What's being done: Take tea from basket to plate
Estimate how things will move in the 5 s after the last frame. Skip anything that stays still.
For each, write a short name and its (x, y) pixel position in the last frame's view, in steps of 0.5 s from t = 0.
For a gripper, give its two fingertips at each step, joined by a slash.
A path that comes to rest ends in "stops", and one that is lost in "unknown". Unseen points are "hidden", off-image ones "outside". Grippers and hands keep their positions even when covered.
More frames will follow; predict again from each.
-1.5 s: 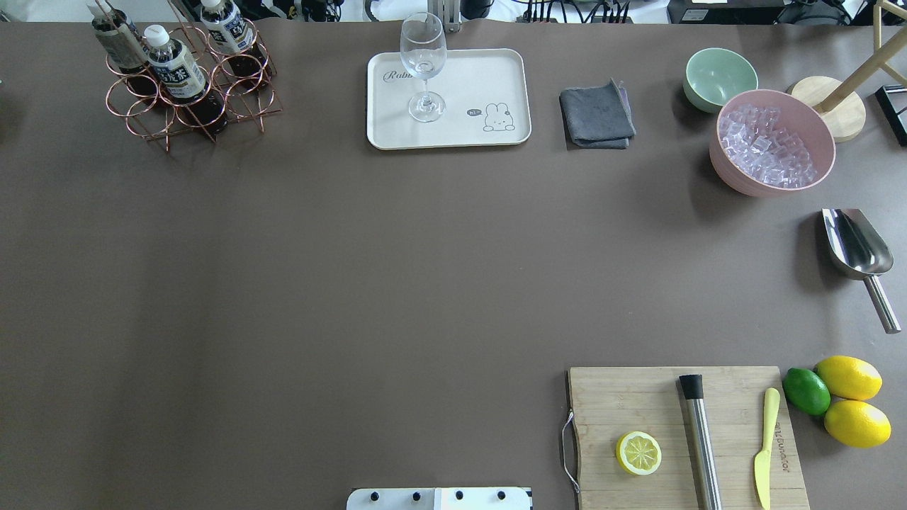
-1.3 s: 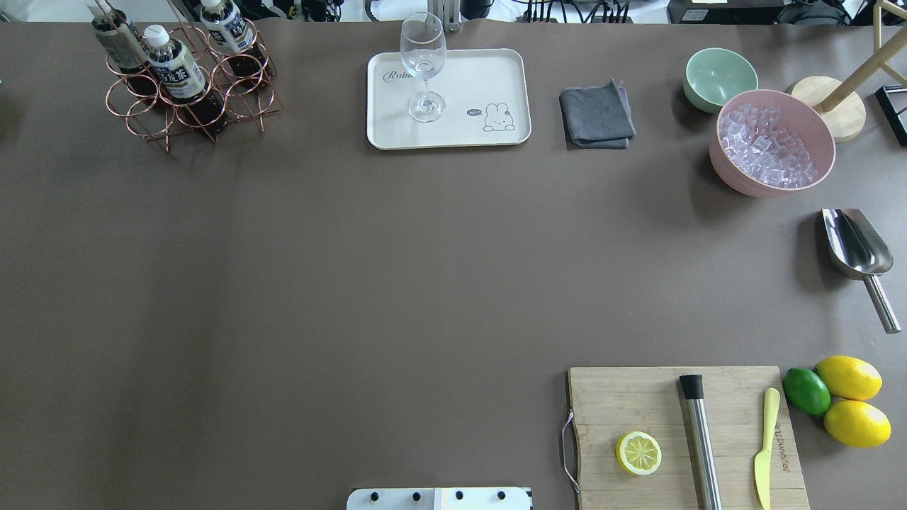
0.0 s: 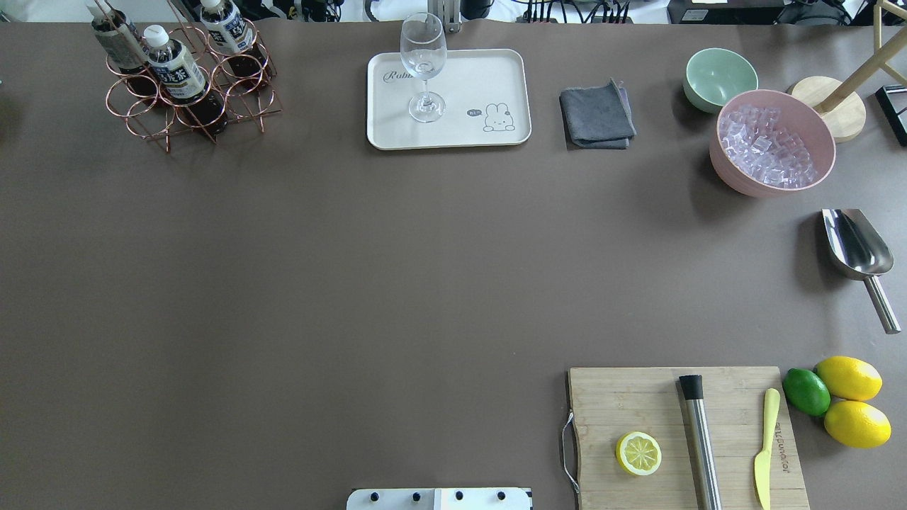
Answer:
copper wire basket: (187, 82) (187, 82) (187, 82) (187, 82) (187, 82) (178, 79) (168, 76) (153, 89) (159, 126) (218, 163) (302, 222)
tea bottle with white cap: (232, 40) (232, 40) (232, 40) (232, 40) (232, 40) (229, 37) (225, 33) (218, 44) (229, 80) (285, 120) (367, 180)
tea bottle with white cap: (186, 81) (186, 81) (186, 81) (186, 81) (186, 81) (175, 78) (165, 76) (148, 90) (152, 134) (212, 178) (298, 240)
tea bottle with white cap: (129, 55) (129, 55) (129, 55) (129, 55) (129, 55) (118, 49) (106, 42) (89, 52) (91, 87) (149, 122) (238, 185)
robot's left gripper: outside outside outside outside outside outside outside outside outside (163, 77)/(159, 93) (296, 159)/(293, 175)

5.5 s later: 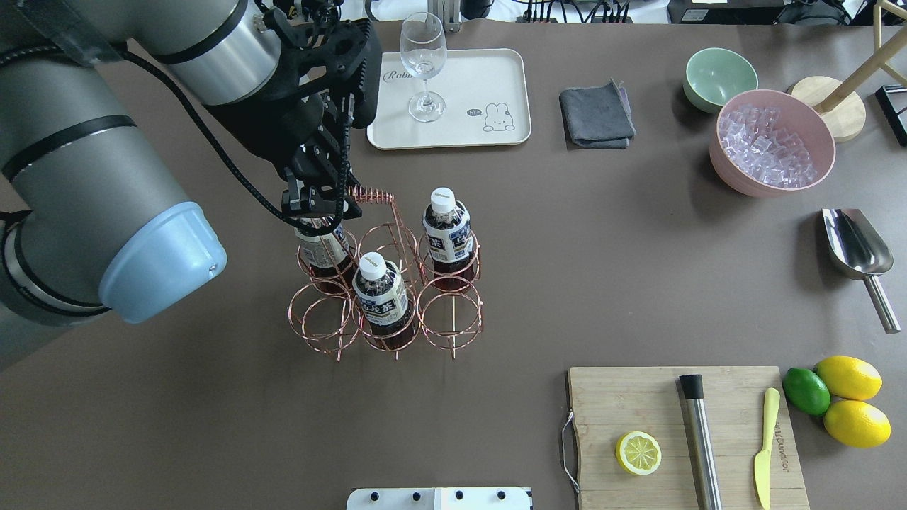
copper wire basket: (387, 281) (403, 281) (419, 282) stops
tea bottle with white cap: (449, 241) (466, 243) (482, 245) (493, 246) stops
tea bottle with white cap: (384, 302) (401, 302) (418, 303) stops
tea bottle with white cap: (326, 248) (343, 247) (360, 247) (371, 246) stops
robot's left gripper: (356, 202)/(354, 218) (394, 212)/(393, 229) (415, 211)/(415, 227) (417, 207)/(416, 223) (413, 204)/(412, 220) (412, 203)/(411, 219) (408, 205)/(408, 221) stops
robot's right gripper: outside outside (869, 162)/outside (689, 132)/(753, 149) (548, 139)/(612, 160) (490, 176)/(550, 196) (472, 195)/(523, 213) (458, 196)/(501, 211) (462, 197)/(505, 212) (461, 211)/(504, 225) (476, 231)/(504, 240)

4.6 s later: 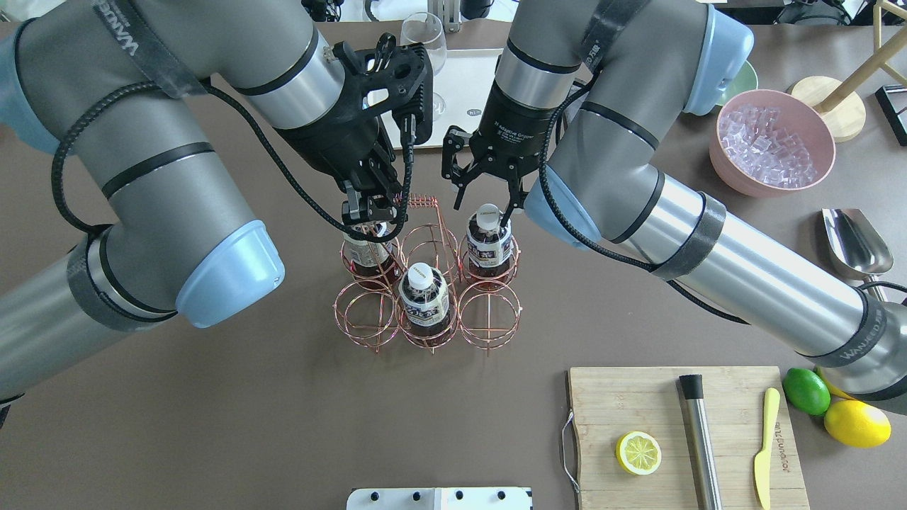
copper wire basket: (425, 283) (425, 282) (425, 282) (425, 281) (425, 281) (424, 281) (419, 260) (359, 219) (265, 180) (158, 155) (110, 127)
tea bottle with white cap: (489, 249) (492, 243) (500, 225) (511, 158) (523, 90) (541, 67) (536, 56) (503, 63) (498, 73) (498, 79) (499, 81)
tea bottle with white cap: (425, 303) (424, 303) (424, 303) (424, 303) (424, 303) (422, 302) (416, 282) (356, 241) (258, 198) (146, 170) (90, 139)
tea bottle with white cap: (370, 249) (370, 248) (370, 248) (370, 247) (370, 246) (367, 246) (358, 233) (288, 192) (184, 159) (77, 130) (31, 98)
robot's left gripper: (402, 208)/(401, 224) (402, 208)/(402, 224) (400, 207)/(400, 223) (396, 205)/(396, 221) (396, 205)/(396, 221) (396, 205)/(396, 221) (383, 186)/(383, 202) (298, 142)/(298, 159) (147, 64)/(147, 81) outside outside
robot's right gripper: (461, 214)/(503, 228) (478, 231)/(504, 239) (497, 206)/(521, 215) (509, 131)/(535, 143) (519, 55)/(543, 64) (538, 39)/(560, 44) (533, 30)/(553, 34) (496, 43)/(516, 44) (489, 54)/(510, 54) (473, 44)/(524, 43) (502, 54)/(559, 49)

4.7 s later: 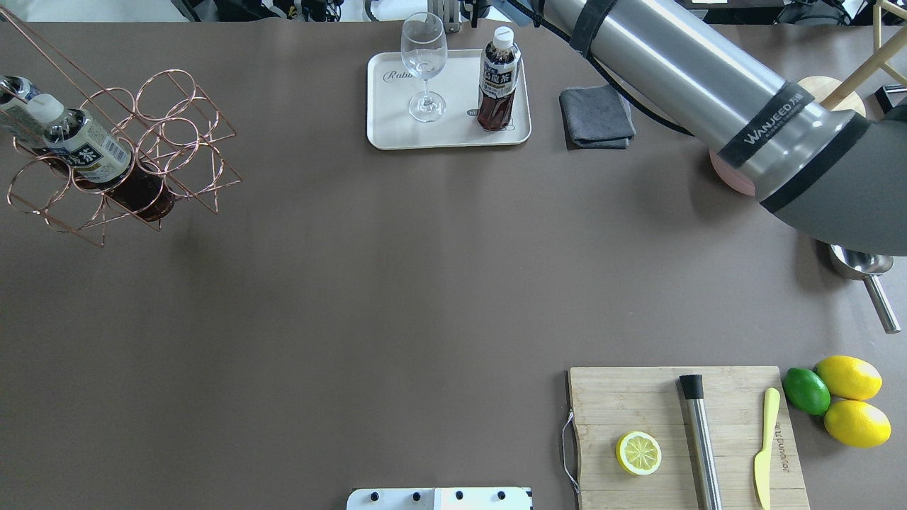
copper wire basket: (116, 144) (106, 115) (95, 86) (101, 82) (109, 81) (114, 82) (128, 84) (145, 84) (149, 81) (133, 86) (141, 86)
tea bottle with white cap: (102, 159) (83, 126) (64, 94) (74, 89) (89, 88) (100, 89) (114, 91) (128, 91) (130, 88) (122, 90) (130, 91)
tea bottle with white cap: (35, 119) (29, 85) (22, 50) (33, 47) (47, 49) (55, 50) (67, 51) (85, 51) (89, 48) (76, 49) (83, 52)
robot's right gripper: (473, 36)/(529, 34) (544, 65)/(601, 58) (713, 136)/(769, 122) outside outside outside outside outside outside outside outside

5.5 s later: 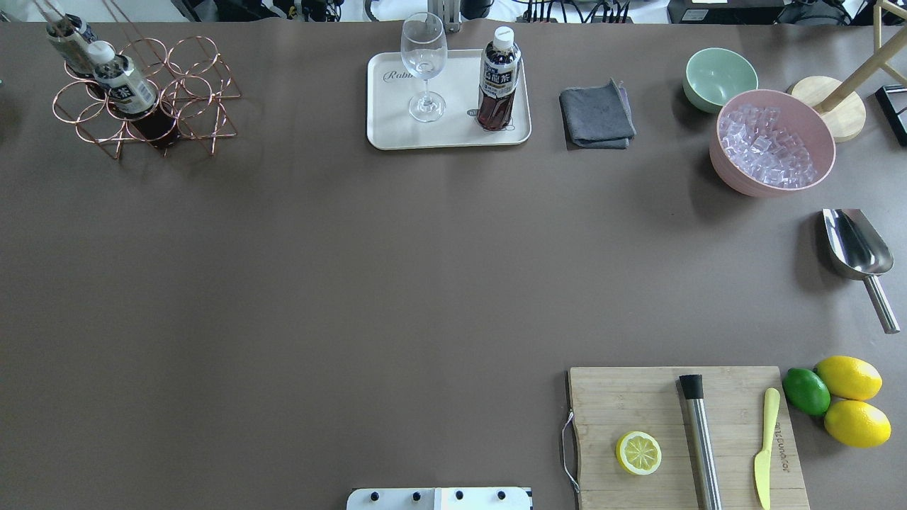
robot's left gripper: outside outside/(29, 4) outside outside outside outside outside outside outside stops

